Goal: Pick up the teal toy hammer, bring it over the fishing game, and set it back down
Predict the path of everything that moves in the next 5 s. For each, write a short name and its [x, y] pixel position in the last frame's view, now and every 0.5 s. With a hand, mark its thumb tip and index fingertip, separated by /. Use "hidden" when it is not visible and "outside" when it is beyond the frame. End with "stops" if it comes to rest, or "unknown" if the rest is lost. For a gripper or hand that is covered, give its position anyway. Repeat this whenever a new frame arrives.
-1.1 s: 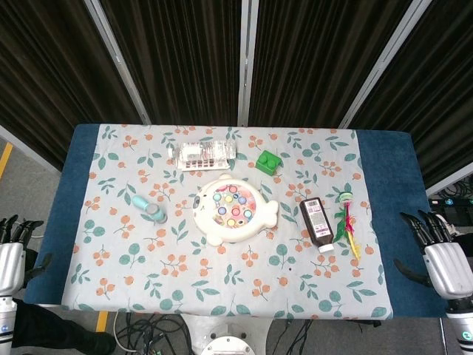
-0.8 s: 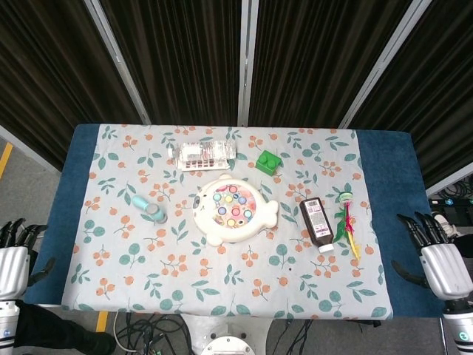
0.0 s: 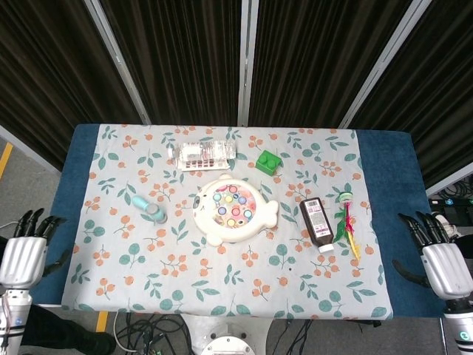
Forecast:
teal toy hammer: [150, 209] [150, 209] [150, 209] [150, 209] [150, 209] [150, 209] [150, 209] [158, 208] [173, 203] [202, 194] [206, 192]
left robot hand: [69, 251]/[66, 219] [117, 218]/[126, 194] [143, 215]/[152, 197] [150, 216]/[157, 201] [149, 215]/[154, 202] [148, 214]/[152, 203] [149, 213]/[152, 201] [161, 211]/[159, 203] [177, 207]/[174, 200] [204, 197]/[201, 190] [209, 195]/[206, 188]
right robot hand: [392, 260]/[398, 214] [401, 263]/[410, 216] [399, 262]/[408, 214] [400, 261]/[408, 214] [399, 261]/[408, 214] [398, 261]/[407, 214] [398, 263]/[407, 215] [401, 264]/[410, 217] [401, 266]/[410, 218] [406, 268]/[415, 220] [410, 268]/[422, 221]

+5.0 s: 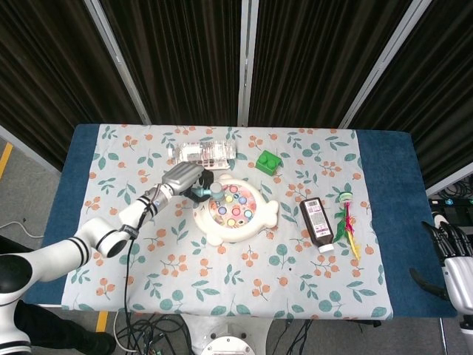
teal toy hammer: [206, 192] [207, 192] [206, 190] [201, 191] [169, 201] [162, 208] [160, 207] [159, 209] [155, 215] [152, 221] [152, 221]
left robot hand: [209, 195]/[205, 188] [211, 195]/[206, 189] [209, 194]/[205, 187] [204, 195]/[200, 188] [172, 204]/[168, 198] [164, 211]/[161, 204] [160, 210]/[163, 202] [158, 213]/[162, 206] [151, 224]/[156, 211] [146, 229]/[153, 210] [118, 222]/[123, 187]
right robot hand: [410, 268]/[422, 221] [411, 268]/[423, 222] [411, 269]/[423, 222] [412, 269]/[425, 222] [407, 268]/[419, 221] [407, 269]/[419, 222] [407, 268]/[418, 222] [407, 268]/[419, 222] [407, 268]/[419, 222] [406, 268]/[418, 222] [403, 265]/[411, 219]

